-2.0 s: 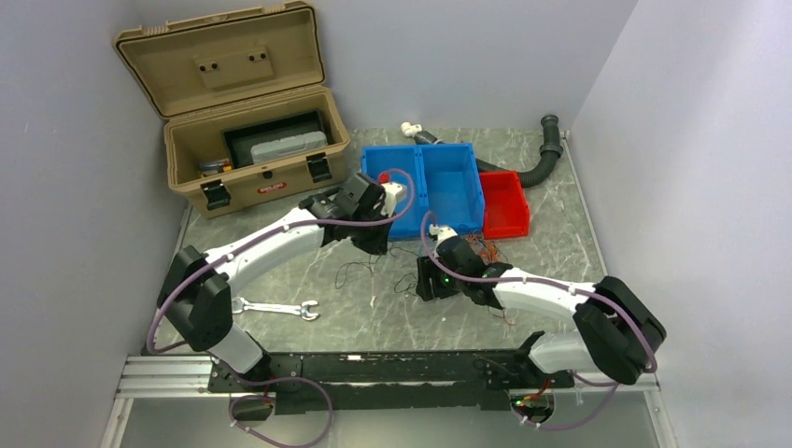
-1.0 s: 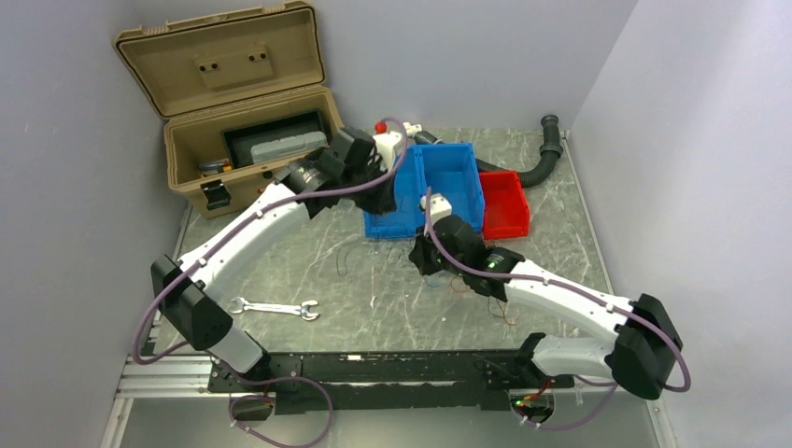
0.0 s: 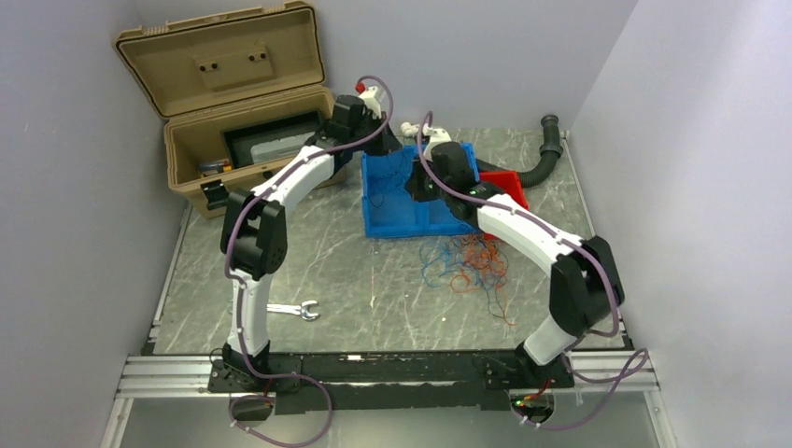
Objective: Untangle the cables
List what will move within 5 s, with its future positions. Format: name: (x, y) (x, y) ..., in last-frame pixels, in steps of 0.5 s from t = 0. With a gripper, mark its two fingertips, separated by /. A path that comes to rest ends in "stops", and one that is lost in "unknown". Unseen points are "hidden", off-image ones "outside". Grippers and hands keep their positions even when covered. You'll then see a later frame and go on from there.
black cable: (391, 181) (392, 188) (394, 196) stops
blue cable: (450, 262) (450, 262) (450, 262) (450, 262) (450, 262) (440, 263) (397, 259) (343, 248) (330, 242) (369, 228) (410, 211)
blue cable: (468, 266) (468, 266) (468, 266) (468, 266) (468, 266) (468, 266) (456, 267) (434, 269) (427, 270) stops
orange cable: (480, 266) (480, 266) (480, 266) (480, 266) (479, 266) (478, 267) (476, 269) (470, 271) (460, 280) stops
orange cable: (484, 270) (484, 270) (484, 270) (484, 270) (484, 270) (484, 270) (480, 271) (474, 274) (465, 284) stops
black cable: (488, 280) (488, 280) (488, 280) (488, 280) (488, 280) (488, 280) (484, 281) (478, 284) (469, 291) stops
robot's left gripper: (402, 147)/(402, 147) (396, 165)/(396, 165) (383, 169)/(407, 174) (411, 213)/(436, 230) (417, 245)/(437, 258) (424, 267)/(424, 267) (356, 251)/(356, 251) (311, 243)/(311, 243) (318, 241)/(318, 241) (357, 218)/(357, 218) (422, 179)/(422, 179)
robot's right gripper: (406, 187)/(406, 186) (391, 192)/(408, 190) (445, 188)/(466, 188) (474, 249)/(493, 253) (484, 258)/(485, 258) (487, 256)/(487, 256) (496, 255)/(497, 255) (480, 257)/(481, 257) (441, 255)/(461, 254) (441, 234)/(467, 233) (499, 218)/(525, 230)

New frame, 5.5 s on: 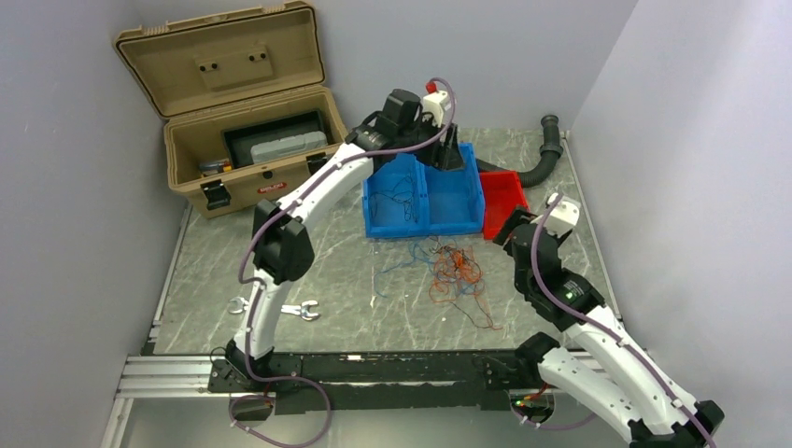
blue cable: (427, 270) (427, 270) (427, 270) (403, 282) (405, 270) (409, 257) (414, 254) (426, 254) (415, 260) (402, 270) (390, 279)
orange cable: (457, 275) (457, 275) (457, 275) (416, 292) (406, 272) (396, 250) (394, 238) (396, 242) (387, 248) (379, 252) (371, 256)
orange cable: (463, 278) (463, 278) (463, 278) (423, 296) (415, 274) (407, 251) (413, 238) (425, 247) (414, 257) (403, 266) (393, 275)
black cable: (467, 288) (467, 288) (467, 288) (429, 303) (434, 273) (441, 243) (454, 226) (449, 240) (439, 257) (431, 272) (423, 286)
robot's left gripper: (448, 158)/(465, 166) (406, 202)/(430, 217) (378, 256)/(400, 272) (369, 261)/(391, 277) (366, 259)/(389, 273) (379, 251)/(379, 251) (323, 240)/(323, 240) (293, 231)/(293, 231) (328, 217)/(328, 217) (351, 233)/(351, 233) (357, 239)/(357, 239)
robot's right gripper: (507, 220)/(534, 232) (460, 245)/(486, 245) (450, 267)/(456, 266) (400, 268)/(401, 267) (388, 242)/(389, 242) (419, 223)/(420, 222) (522, 213)/(523, 213) (529, 224)/(529, 224) (439, 250)/(460, 243) (382, 254)/(395, 236) (370, 245)/(371, 244)

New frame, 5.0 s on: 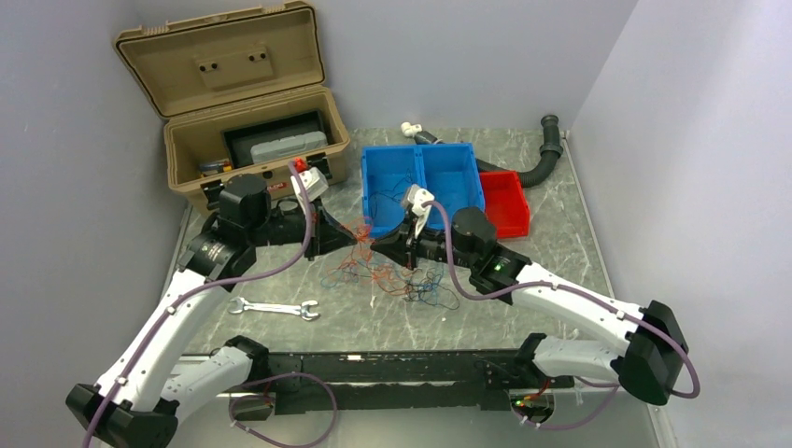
orange cable: (371, 256) (350, 245) (334, 267) (334, 270) (339, 263) (344, 253) (349, 248) (345, 239) (346, 225) (365, 243) (379, 254)
black cable: (423, 286) (426, 286) (423, 290) (423, 290) (423, 290) (422, 290) (419, 290) (413, 292) (399, 280) (395, 297) (394, 302)
robot's left gripper: (357, 239)/(357, 239) (326, 219)/(326, 219) (323, 224)/(325, 225) (298, 251)/(331, 248) (318, 257)/(318, 257) (312, 209)/(312, 209) (332, 189)/(332, 189) (331, 179)/(331, 179) (317, 191)/(317, 191) (351, 209)/(351, 209) (380, 223)/(390, 242)
robot's right gripper: (370, 246)/(371, 243) (429, 215)/(429, 214) (440, 231)/(449, 228) (388, 261)/(411, 250) (366, 264)/(386, 254) (365, 262)/(385, 251) (354, 250)/(369, 227) (347, 252)/(355, 238) (353, 199)/(353, 199) (378, 169)/(378, 168) (374, 174)/(374, 173)

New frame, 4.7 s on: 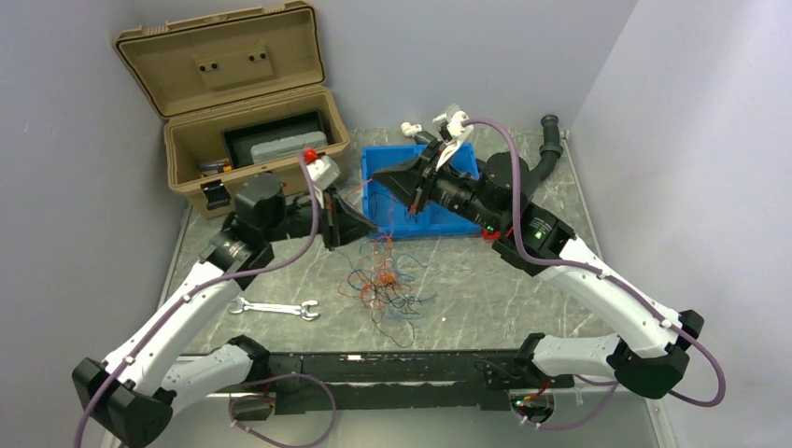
blue cable: (392, 283) (392, 283) (392, 283) (392, 283) (390, 282) (399, 278) (414, 274) stops
orange cable: (375, 251) (382, 255) (380, 260) (375, 253) (367, 237) (349, 222) (325, 212) (317, 208) (330, 210) (342, 214) (354, 213)
orange cable: (384, 278) (384, 278) (384, 277) (381, 275) (379, 273) (400, 265) (433, 257) (438, 261) stops
black cable: (394, 306) (395, 301) (396, 298) (391, 289) (391, 283) (417, 274) (456, 271) (466, 282) stops
robot's left gripper: (376, 226)/(377, 227) (382, 221)/(394, 242) (398, 233)/(398, 233) (381, 218)/(381, 218) (379, 215)/(379, 215) (310, 183)/(310, 183) (250, 170)/(250, 170) (284, 166)/(284, 166) (313, 170)/(313, 170) (334, 180)/(334, 180) (339, 181)/(339, 181)
robot's right gripper: (374, 173)/(374, 172) (373, 174)/(374, 174) (375, 176)/(386, 169) (398, 261)/(419, 245) (372, 273)/(386, 260) (413, 252)/(414, 252) (477, 269)/(477, 269) (439, 262)/(466, 260) (385, 231)/(405, 209) (331, 223)/(344, 190) (322, 210)/(323, 209)

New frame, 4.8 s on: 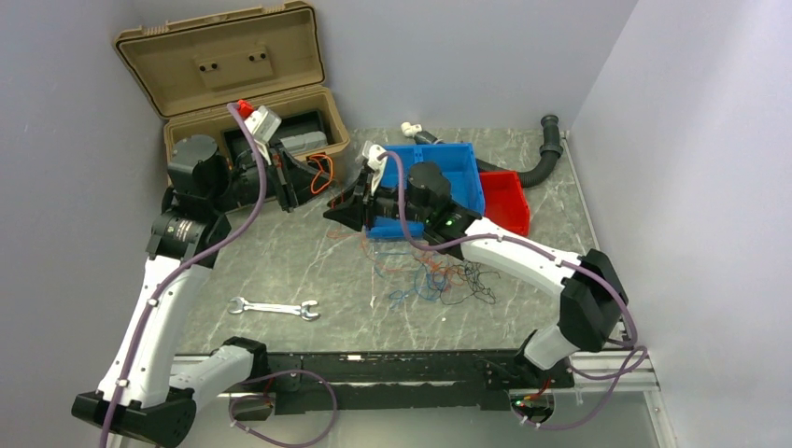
orange cable: (345, 215) (368, 210) (429, 187) (506, 168) (501, 161) (502, 188) (501, 195) stops
robot's left gripper: (337, 181)/(337, 181) (319, 175)/(338, 180) (323, 194)/(344, 195) (320, 200)/(342, 204) stops
robot's right gripper: (323, 214)/(326, 205) (339, 200)/(340, 199) (459, 139)/(460, 139) (519, 131)/(520, 131) (514, 144)/(515, 145) (516, 189)/(516, 189) (520, 205)/(521, 205) (505, 186)/(506, 186) (499, 206)/(504, 209) (501, 156)/(524, 167) (483, 152)/(501, 162)

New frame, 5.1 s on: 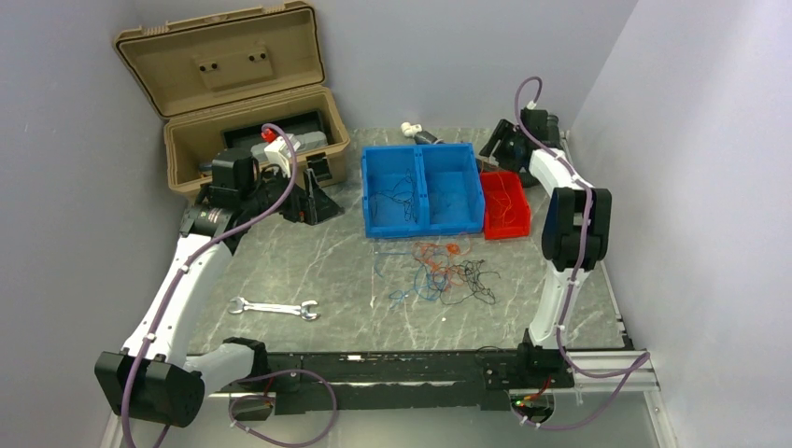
robot's left gripper: (321, 202)/(344, 209) (320, 202)/(343, 209) (321, 203)/(343, 209) (319, 203)/(343, 210) (345, 232)/(370, 243) (372, 252)/(396, 266) (383, 255)/(406, 269) stops
robot's right gripper: (481, 154)/(498, 164) (484, 168)/(485, 168) (494, 170)/(495, 171) (491, 202)/(500, 207) (481, 177)/(508, 185) (489, 210)/(514, 219) (494, 161)/(508, 173) (489, 159)/(495, 166) (493, 164)/(494, 164) (499, 180)/(500, 180) (493, 200)/(493, 200)

